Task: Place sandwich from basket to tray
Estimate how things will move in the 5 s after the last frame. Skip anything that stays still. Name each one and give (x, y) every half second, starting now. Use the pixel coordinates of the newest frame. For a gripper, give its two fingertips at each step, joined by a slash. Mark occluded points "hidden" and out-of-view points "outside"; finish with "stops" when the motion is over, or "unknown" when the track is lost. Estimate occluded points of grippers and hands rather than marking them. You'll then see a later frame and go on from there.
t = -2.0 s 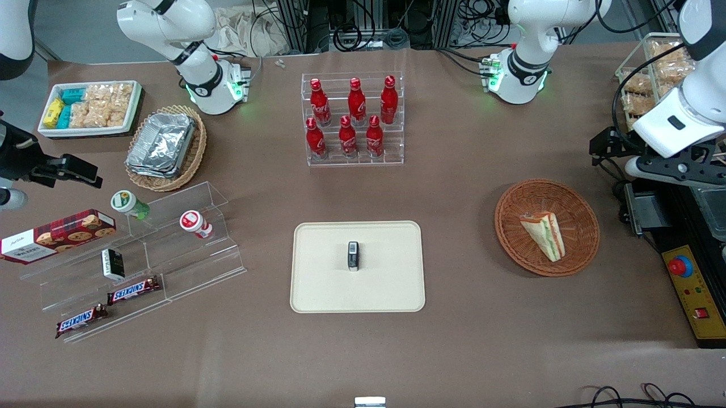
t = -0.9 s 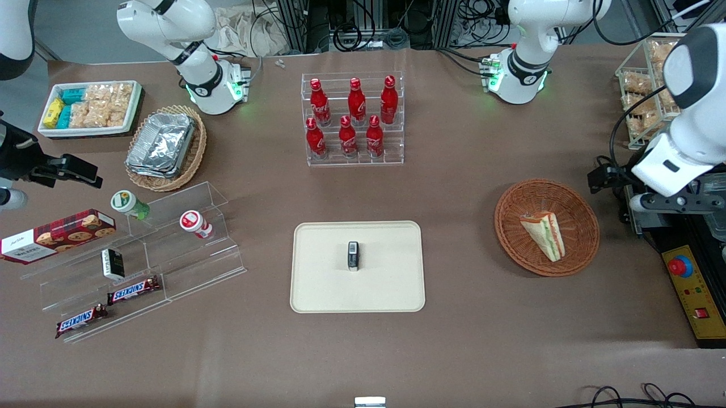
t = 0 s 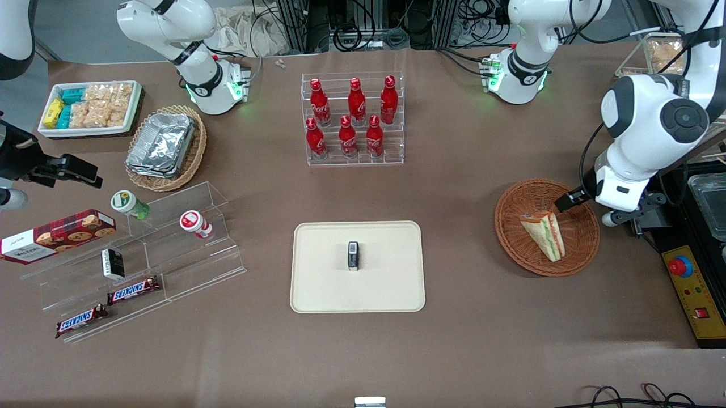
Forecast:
gripper: (561, 210)/(591, 196) (549, 221)/(574, 206) (540, 228)/(562, 211) (543, 223)/(566, 205) (565, 190)/(602, 181) (585, 165)/(630, 169) (569, 203)/(606, 197) (546, 220)/(572, 203) (540, 226)/(563, 206) (540, 226)/(562, 206) (535, 229)/(553, 213)

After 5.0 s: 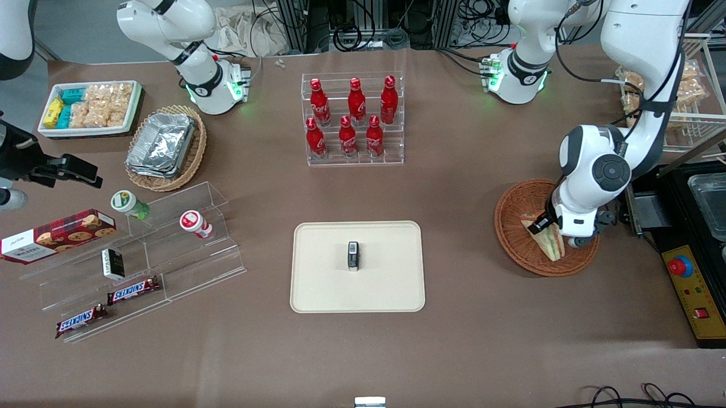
wrapped triangular sandwich: (544, 235) (559, 224) (573, 213) (564, 203) (475, 218) (421, 250) (411, 265) (408, 266) stops
gripper: (535, 229)/(552, 214) (541, 227)/(548, 220) (567, 213)/(573, 209) (564, 188)/(572, 185) (463, 195)/(470, 195) (419, 234)/(425, 234) (405, 254)/(410, 254) (401, 256)/(411, 255) (390, 259)/(420, 254) (423, 262)/(458, 252) (509, 232)/(550, 228)

